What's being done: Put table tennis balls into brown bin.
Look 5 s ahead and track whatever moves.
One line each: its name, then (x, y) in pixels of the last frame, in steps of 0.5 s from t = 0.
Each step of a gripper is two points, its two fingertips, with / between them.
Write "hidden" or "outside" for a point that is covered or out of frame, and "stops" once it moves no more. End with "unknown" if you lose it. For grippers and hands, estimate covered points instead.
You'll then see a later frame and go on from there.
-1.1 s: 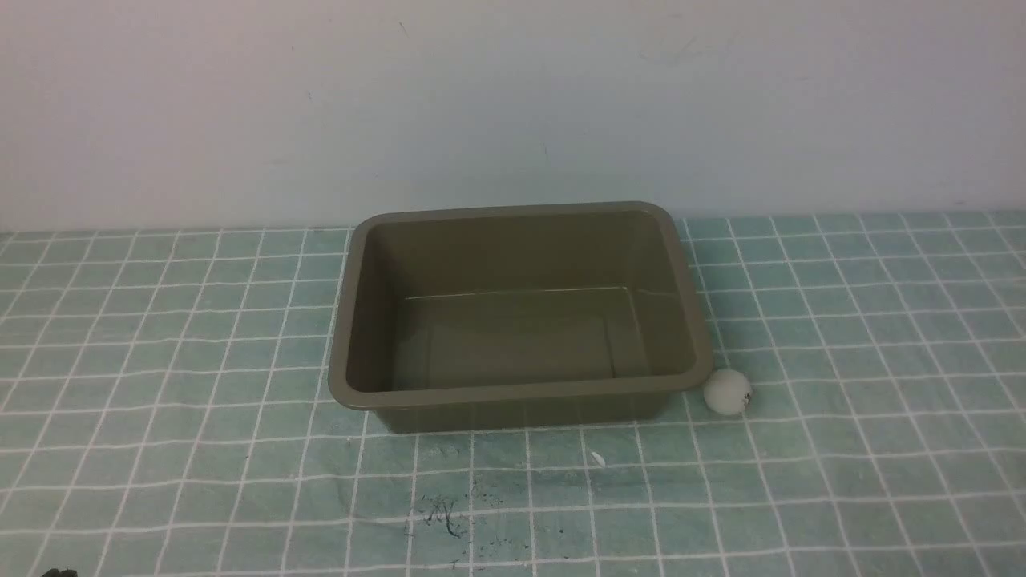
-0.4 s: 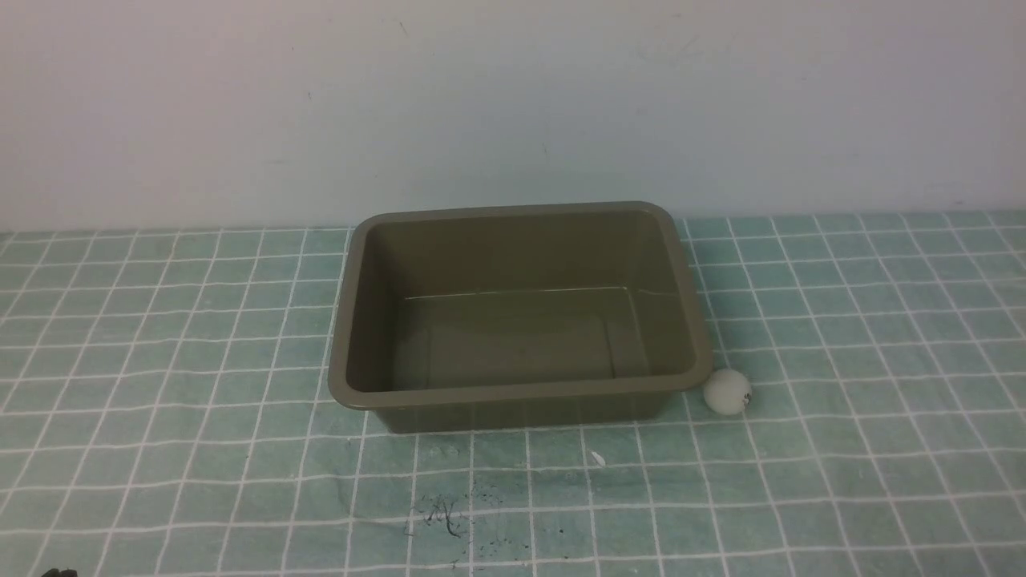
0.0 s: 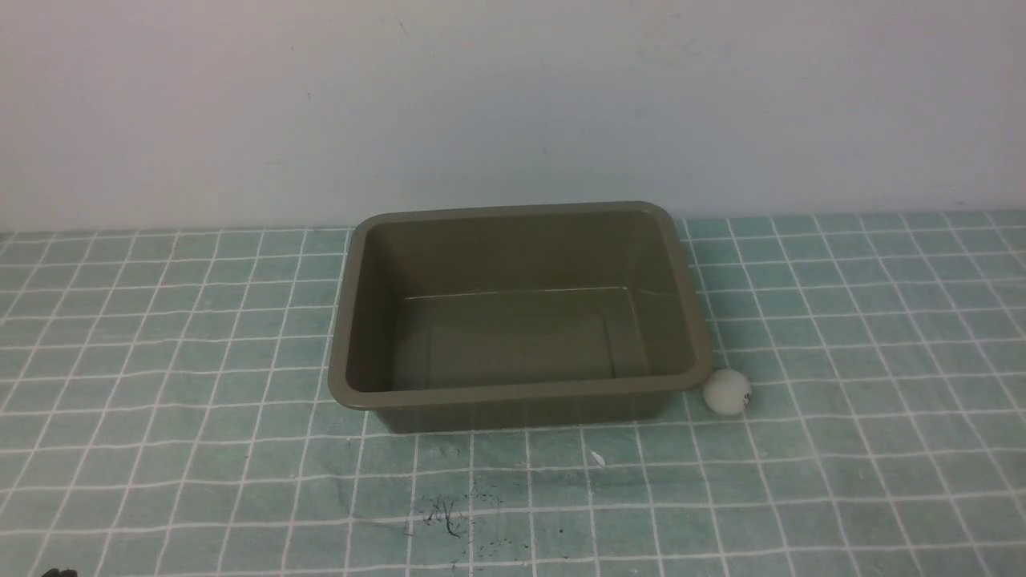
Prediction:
white table tennis ball: (728, 391) (728, 391) (728, 391) (728, 391) (728, 391) (726, 391) (769, 380) (614, 330) (533, 331) (491, 315) (482, 314)
black robot gripper: outside outside outside outside (806, 346)/(800, 305) (779, 380)/(712, 375) (797, 378)/(733, 375) (632, 254)/(590, 251) outside outside outside

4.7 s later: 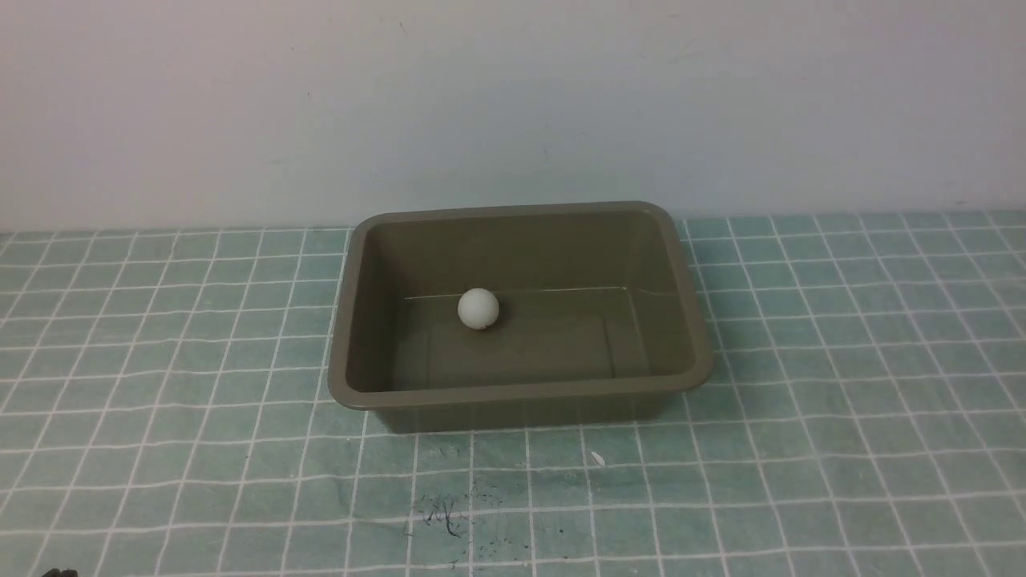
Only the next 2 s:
white table tennis ball: (478, 308) (485, 318) (503, 334) (497, 359) (480, 388)

